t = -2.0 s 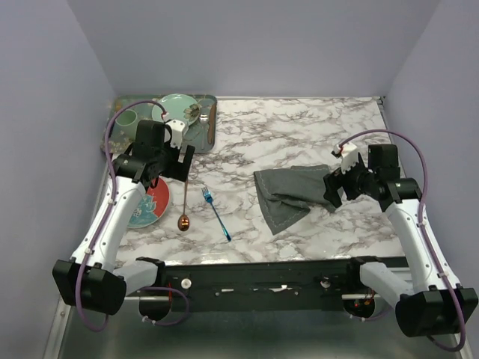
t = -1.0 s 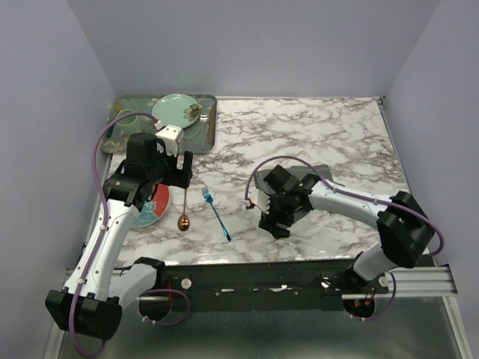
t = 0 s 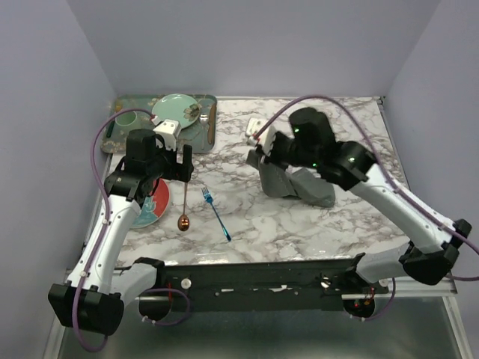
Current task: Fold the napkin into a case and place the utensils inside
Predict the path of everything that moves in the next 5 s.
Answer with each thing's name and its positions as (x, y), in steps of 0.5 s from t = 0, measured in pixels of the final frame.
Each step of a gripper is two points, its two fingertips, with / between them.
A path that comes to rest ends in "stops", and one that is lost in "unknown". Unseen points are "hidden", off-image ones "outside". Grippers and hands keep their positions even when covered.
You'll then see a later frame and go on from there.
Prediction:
dark grey cloth napkin: (290, 182) (276, 194) (279, 212) (281, 213) (280, 211) (275, 212) (269, 213) (271, 211) (282, 190) (300, 143) (310, 139)
robot's left gripper: (168, 161)/(193, 167) (189, 161)/(208, 176) (244, 162)/(255, 175) (272, 183)/(282, 196) (252, 162)/(252, 162) (238, 219)/(240, 223) (248, 180)/(258, 196) (259, 188)/(262, 193) (259, 148)/(259, 148) (257, 106)/(257, 106) (247, 100)/(247, 100)
robot's right gripper: (259, 153)/(259, 153) (325, 171)/(325, 171) (341, 213)/(341, 213) (346, 217)/(346, 217) (354, 197)/(354, 197) (351, 188)/(351, 188) (349, 204)/(349, 204) (348, 209)/(348, 209) (365, 184)/(365, 184) (404, 110)/(404, 110) (422, 100)/(422, 100)

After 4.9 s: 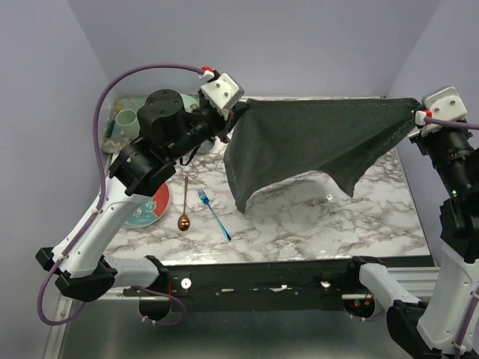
dark grey cloth napkin: (311, 141) (307, 121) (313, 61) (281, 146) (285, 161) (289, 176) stops
robot's left gripper: (246, 103)/(246, 103) (254, 43)/(254, 43) (259, 30)/(259, 30) (258, 187)/(258, 187) (231, 165)/(240, 184) (247, 200)/(254, 215) (244, 213)/(248, 223) (231, 236)/(229, 243) (244, 195)/(248, 208) (251, 216)/(254, 225) (234, 205)/(237, 220)
robot's right gripper: (422, 104)/(422, 104) (395, 52)/(395, 52) (407, 39)/(407, 39) (354, 167)/(354, 167) (340, 187)/(352, 169) (330, 181)/(339, 177) (332, 187)/(340, 185) (334, 187)/(343, 184) (334, 157)/(341, 155) (321, 161)/(327, 159) (333, 166)/(340, 164)

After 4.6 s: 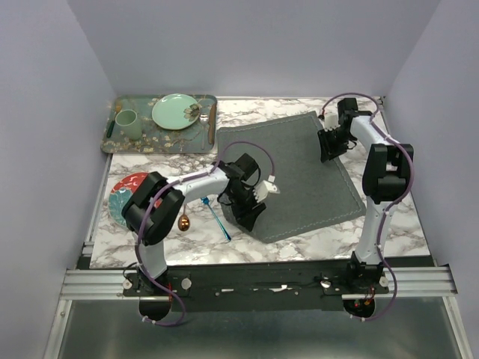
dark grey cloth napkin: (289, 177) (290, 179) (291, 182) (292, 183) stops
robot's left gripper: (249, 222)/(251, 231) (230, 195)/(235, 210) (222, 155)/(234, 162) (225, 139)/(238, 141) (232, 136)/(244, 139) (260, 160)/(270, 168) (232, 124)/(242, 129) (253, 143)/(263, 148) (258, 148)/(260, 149) (239, 135)/(239, 135) (218, 134)/(230, 140)
robot's right gripper: (322, 161)/(328, 159) (336, 167)/(343, 165) (339, 160)/(345, 158) (326, 163)/(331, 161) (328, 168)/(334, 165) (329, 168)/(334, 166) (329, 168)/(335, 166) (329, 169)/(335, 166) (329, 169)/(335, 166) (329, 169)/(335, 167) (333, 164)/(340, 161)

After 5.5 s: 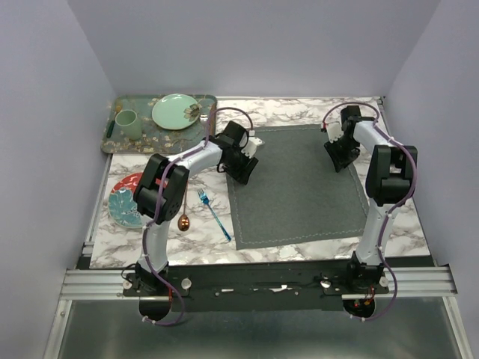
dark grey cloth napkin: (294, 185) (296, 189) (296, 190) (296, 190) (296, 190) (296, 190) (297, 192) (297, 200) (298, 207) (298, 202) (298, 194)
robot's left gripper: (237, 175)/(246, 183) (236, 164)/(245, 172) (232, 108)/(247, 112) (230, 127)/(243, 128) (232, 130)/(245, 130) (231, 131)/(244, 131) (226, 124)/(241, 126) (204, 131)/(220, 136) (217, 164)/(227, 173) (247, 171)/(253, 176) (230, 148)/(237, 152)
robot's right gripper: (338, 171)/(344, 168) (343, 184)/(349, 180) (353, 130)/(365, 127) (347, 137)/(360, 137) (347, 137)/(360, 136) (350, 136)/(352, 136) (348, 132)/(348, 132) (344, 192)/(344, 192) (354, 214)/(354, 214) (355, 199)/(355, 199) (349, 177)/(349, 177)

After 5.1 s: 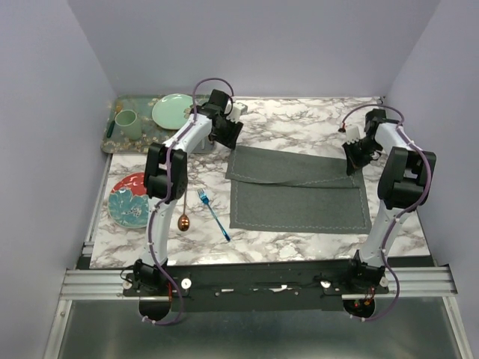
dark grey cloth napkin: (298, 191) (298, 191) (298, 191) (298, 192) (298, 194) (300, 198) stops
robot's left gripper: (225, 144)/(234, 149) (216, 171)/(228, 175) (229, 172)/(233, 174) (229, 173)/(230, 173) (228, 176)/(228, 176) (232, 209)/(232, 209) (234, 214)/(234, 214) (234, 215)/(234, 215) (234, 214)/(234, 214) (233, 219)/(233, 219) (231, 220)/(235, 222)
robot's right gripper: (348, 173)/(348, 173) (350, 174)/(350, 174) (350, 174)/(350, 174) (351, 172)/(351, 172) (355, 172)/(355, 172) (360, 199)/(360, 199) (364, 200)/(364, 200) (364, 204)/(364, 204) (366, 205)/(366, 205) (363, 215)/(363, 215) (361, 219)/(370, 209)

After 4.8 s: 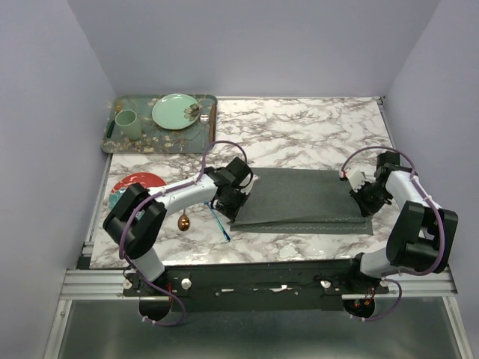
dark grey cloth napkin: (302, 202) (301, 201) (299, 199) (290, 184) (286, 180) (284, 179) (285, 179) (286, 179) (287, 179) (290, 183) (290, 185)
robot's left gripper: (234, 220)/(234, 220) (227, 212)/(240, 221) (238, 202)/(245, 207) (230, 183)/(233, 184) (221, 167)/(234, 174) (216, 170)/(231, 176) (213, 183)/(226, 187) (214, 185)/(225, 188) (224, 192)/(230, 193) (230, 199)/(232, 200) (225, 200)/(231, 204)
robot's right gripper: (365, 214)/(365, 214) (361, 203)/(372, 192) (352, 201)/(360, 197) (343, 186)/(350, 184) (346, 175)/(354, 173) (337, 199)/(343, 197) (345, 208)/(352, 206) (347, 204)/(355, 202) (334, 188)/(341, 187) (341, 206)/(347, 204) (343, 204)/(349, 202)

